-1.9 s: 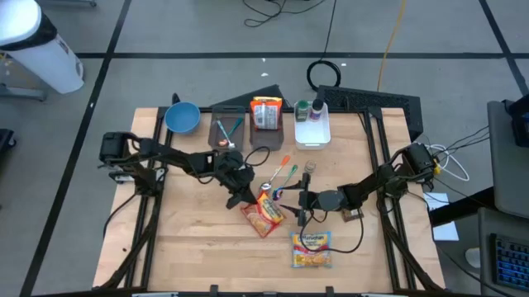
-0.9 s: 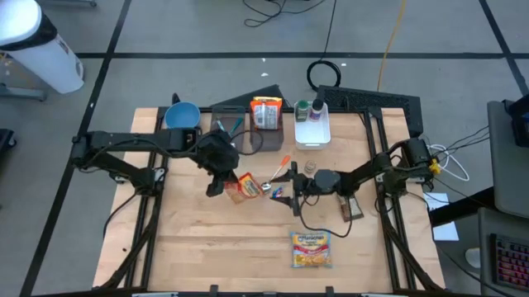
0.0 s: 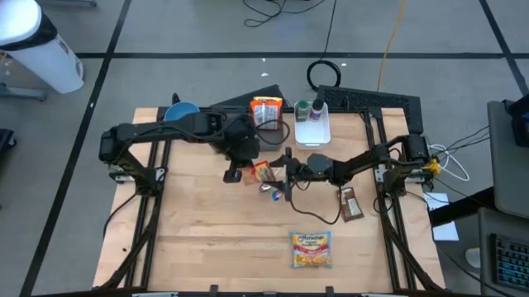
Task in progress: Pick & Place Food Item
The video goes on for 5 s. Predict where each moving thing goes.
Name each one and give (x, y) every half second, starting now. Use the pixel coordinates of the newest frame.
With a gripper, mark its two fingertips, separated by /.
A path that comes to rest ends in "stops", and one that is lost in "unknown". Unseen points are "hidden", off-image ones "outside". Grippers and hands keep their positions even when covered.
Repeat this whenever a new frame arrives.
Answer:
red ramen packet: (258, 173) (264, 172) (265, 172) (266, 171) (266, 170) (265, 170) (264, 171) (264, 171) (263, 166) (262, 161) (251, 158)
robot's left gripper: (253, 167)/(253, 167) (261, 165)/(261, 165) (262, 165)/(262, 165) (266, 159)/(265, 161) (266, 149)/(264, 159) (254, 153)/(252, 166) (263, 151)/(262, 164) (268, 157)/(266, 169) (267, 163)/(267, 164) (260, 154)/(260, 154) (251, 148)/(251, 148)
robot's right gripper: (263, 182)/(263, 167) (263, 179)/(263, 166) (263, 175)/(263, 169) (263, 175)/(263, 169) (263, 175)/(263, 169) (264, 173)/(264, 167) (264, 175)/(264, 168) (264, 174)/(264, 167) (264, 175)/(264, 168) (264, 166)/(267, 157) (265, 165)/(267, 155)

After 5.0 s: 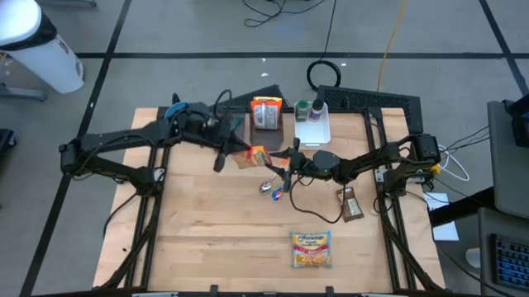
red ramen packet: (251, 158) (245, 157) (243, 155) (243, 148) (243, 146) (241, 141) (238, 145) (235, 144) (233, 135) (241, 121) (256, 112)
robot's left gripper: (251, 148)/(251, 148) (245, 148)/(245, 148) (242, 146)/(242, 146) (242, 140)/(242, 140) (244, 140)/(244, 140) (240, 135)/(240, 135) (238, 136)/(238, 136) (236, 136)/(236, 136) (234, 129)/(234, 129) (242, 118)/(242, 118) (258, 105)/(258, 105)

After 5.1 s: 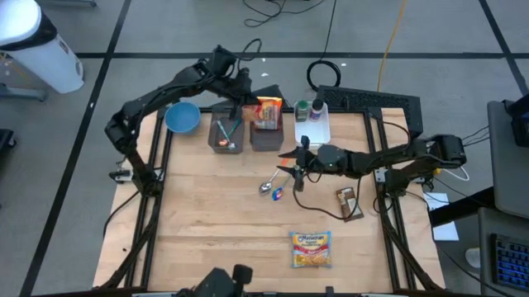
red ramen packet: (260, 111) (264, 112) (264, 113) (265, 115) (266, 121) (266, 125) stops
robot's left gripper: (260, 103)/(260, 103) (265, 102)/(265, 102) (267, 106)/(267, 106) (268, 107)/(268, 107) (269, 113)/(269, 113) (270, 114)/(270, 114) (270, 115)/(270, 115) (270, 112)/(270, 113) (270, 103)/(270, 110) (275, 93)/(275, 102) (260, 103)/(259, 114)
robot's right gripper: (276, 166)/(278, 157) (295, 160)/(297, 152) stops

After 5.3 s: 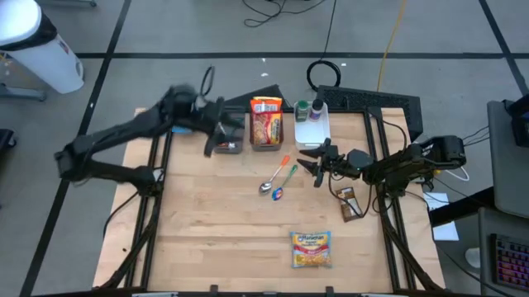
robot's left gripper: (245, 127)/(243, 139) (226, 164)/(221, 174) (225, 167)/(222, 178) (228, 165)/(226, 175) (229, 169)/(229, 178) (229, 166)/(229, 174) stops
robot's right gripper: (297, 159)/(299, 152) (297, 158)/(299, 151) (289, 173)/(290, 165) (285, 195)/(286, 186) (289, 189)/(288, 182) (287, 184)/(284, 178) (288, 187)/(284, 181) (282, 187)/(279, 181) (281, 186)/(281, 185) (274, 184)/(274, 184) (272, 185)/(272, 185)

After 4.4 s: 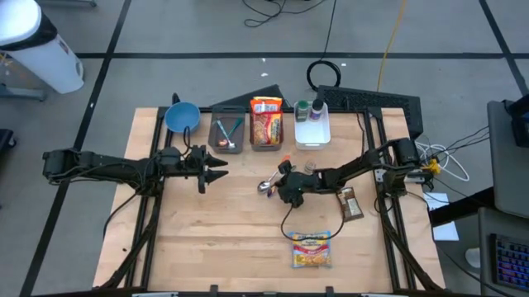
green-handled iridescent spoon: (280, 181) (278, 179) (275, 177) (273, 174) (271, 171) (269, 169) (269, 168) (268, 165) (268, 166) (268, 166) (264, 169)
robot's left gripper: (229, 164)/(229, 172) (229, 164)/(229, 172) (229, 163)/(229, 173) (229, 162)/(229, 172) (233, 156)/(233, 167) (246, 157)/(247, 169) (251, 158)/(250, 170) (261, 162)/(260, 174) (263, 161)/(262, 174) (263, 163)/(262, 171) (263, 165)/(262, 167)
robot's right gripper: (276, 184)/(276, 184) (272, 184)/(272, 184) (270, 182)/(270, 182) (267, 177)/(267, 177) (263, 170)/(263, 170) (261, 168)/(261, 168) stops

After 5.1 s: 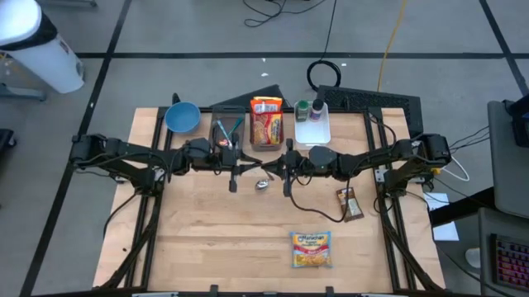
green-handled iridescent spoon: (264, 170) (264, 174) (258, 168) (243, 144) (237, 137) (235, 134) (234, 130) (244, 123) (253, 138) (259, 147) (260, 147)
robot's left gripper: (262, 165)/(262, 167) (262, 165)/(262, 166) (259, 160)/(259, 161) (241, 134)/(241, 134) (229, 106)/(230, 107) (229, 105)/(229, 106) (232, 107)/(232, 108) (240, 106)/(240, 107) (253, 135)/(254, 136) (262, 138)/(262, 139) (262, 137)/(262, 138)
robot's right gripper: (261, 165)/(261, 165) (261, 167)/(261, 164) (261, 172)/(262, 161) (261, 173)/(262, 159) (263, 176)/(264, 162) (263, 176)/(264, 163) (266, 172)/(268, 159) (268, 160)/(270, 149) (267, 151)/(269, 139) (263, 154)/(265, 142) (263, 154)/(264, 145)

